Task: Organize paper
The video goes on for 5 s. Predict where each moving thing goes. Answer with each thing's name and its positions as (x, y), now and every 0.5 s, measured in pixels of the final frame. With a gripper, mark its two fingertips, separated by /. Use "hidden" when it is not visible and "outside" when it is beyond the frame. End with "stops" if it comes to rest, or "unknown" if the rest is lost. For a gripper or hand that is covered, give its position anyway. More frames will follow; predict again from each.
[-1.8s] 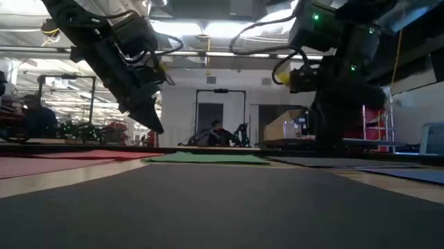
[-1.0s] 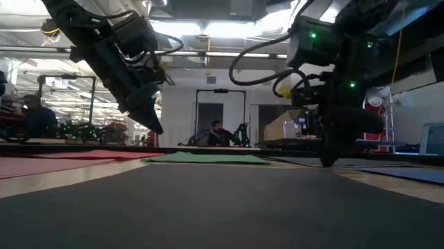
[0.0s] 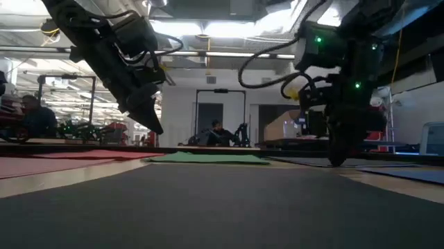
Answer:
black paper sheet: (337, 163) (337, 163) (335, 160) (323, 152) (298, 138) (282, 132) (274, 129) (270, 128) (270, 129) (254, 140) (232, 154)
left gripper: (160, 135)/(162, 133) (160, 135)/(162, 133) (160, 135)/(162, 133) (162, 133)/(165, 131) (172, 104)/(176, 100) (198, 73)/(203, 66) (234, 90)/(241, 83) (237, 97)/(243, 91) (229, 104)/(235, 99) (197, 120)/(203, 116) (158, 138)/(165, 134)
right gripper: (336, 167)/(333, 163) (335, 167)/(333, 165) (332, 157)/(330, 155) (322, 131)/(320, 129) (302, 94)/(298, 91) (287, 80)/(283, 77) (278, 74)/(275, 71) (275, 71)/(271, 68) (274, 69)/(270, 67) (303, 98)/(298, 96) (340, 133)/(332, 133)

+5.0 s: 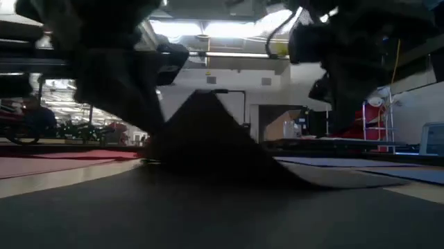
black paper sheet: (232, 154) (223, 155) (231, 168) (243, 184) (245, 190) (246, 193) (246, 193) (238, 192) stops
left gripper: (158, 138)/(165, 134) (142, 134)/(151, 131) (138, 139)/(147, 136) (114, 154)/(124, 151) (33, 178)/(42, 174) (2, 191)/(14, 187) (6, 195)/(21, 193) (15, 200)/(32, 197) (15, 206)/(37, 201) (33, 189)/(52, 185) (116, 172)/(126, 169)
right gripper: (340, 133)/(332, 133) (360, 166)/(355, 165) (400, 187)/(395, 184) (443, 196)/(443, 190) (443, 200)/(443, 195) (443, 204)/(443, 199) (443, 207)/(443, 201) (443, 207)/(443, 202) (443, 205)/(443, 199) (443, 188)/(438, 183) (409, 183)/(400, 181)

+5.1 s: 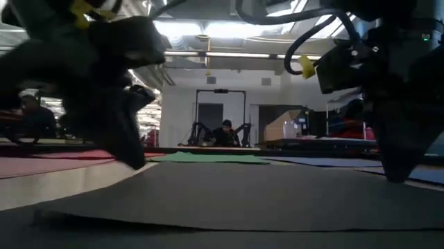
black paper sheet: (237, 193) (232, 192) (232, 191) (231, 191) (229, 191) (229, 191) (228, 192) (227, 192) (225, 193) (225, 198) (225, 198)
left gripper: (136, 169)/(144, 166) (135, 169)/(144, 165) (129, 173)/(138, 168) (125, 176)/(133, 172) (125, 176)/(133, 172) (123, 176)/(132, 172) (121, 176)/(130, 172) (117, 177)/(127, 172) (112, 177)/(123, 172) (114, 174)/(126, 168) (50, 165)/(62, 161)
right gripper: (400, 183)/(391, 182) (367, 176)/(361, 174) (366, 176)/(359, 174) (361, 175)/(354, 173) (344, 169)/(337, 168) (327, 152)/(321, 150) (285, 150)/(281, 149) (284, 160)/(279, 159) (286, 165)/(281, 164) (293, 167)/(288, 166) (296, 167)/(291, 166)

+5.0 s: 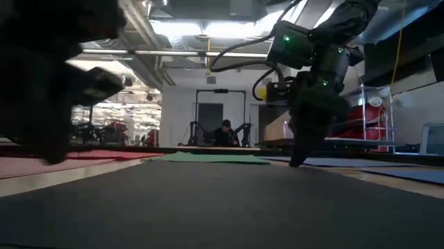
left gripper: (50, 165)/(62, 161) (40, 178)/(55, 173) (31, 190)/(48, 185) (21, 203)/(40, 197) (16, 201)/(39, 195) (11, 202)/(34, 197) (2, 187)/(7, 182) (0, 208)/(0, 201) (0, 214)/(0, 206) (0, 209)/(0, 202) (0, 201)/(0, 194)
right gripper: (296, 167)/(291, 166) (296, 167)/(291, 166) (296, 167)/(291, 166) (296, 167)/(291, 167) (296, 167)/(291, 167) (317, 145)/(311, 143) (420, 141)/(418, 138) (443, 186)/(443, 181) (443, 201)/(443, 196) (443, 202)/(443, 197) (443, 194)/(443, 189)

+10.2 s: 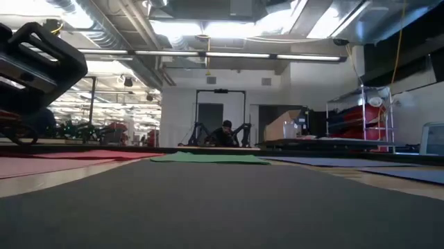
blue paper sheet: (423, 175) (423, 174) (412, 167) (400, 120) (366, 88) (327, 78) (300, 68) (300, 63) (309, 92) (324, 154) (329, 160)
right gripper: outside outside outside outside outside outside outside outside (294, 25)/(290, 24) (328, 77)/(324, 75) (341, 122)/(337, 119)

